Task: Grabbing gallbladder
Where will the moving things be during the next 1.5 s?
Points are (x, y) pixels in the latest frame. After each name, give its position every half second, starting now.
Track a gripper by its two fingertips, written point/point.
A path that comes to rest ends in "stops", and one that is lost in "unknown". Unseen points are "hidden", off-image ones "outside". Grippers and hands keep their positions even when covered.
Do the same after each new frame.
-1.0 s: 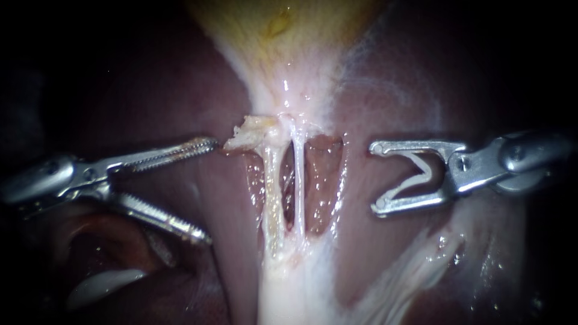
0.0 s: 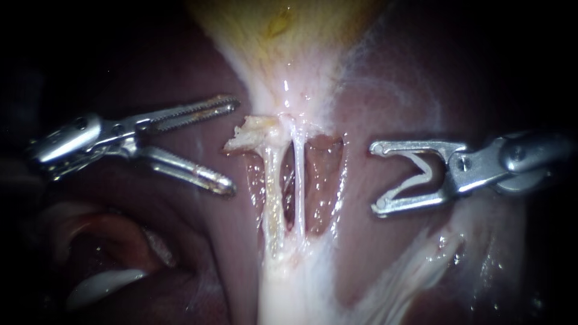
left gripper: (238, 103)/(234, 190) (258, 121)/(266, 162) (259, 135)/(261, 142) (246, 130)/(248, 137)

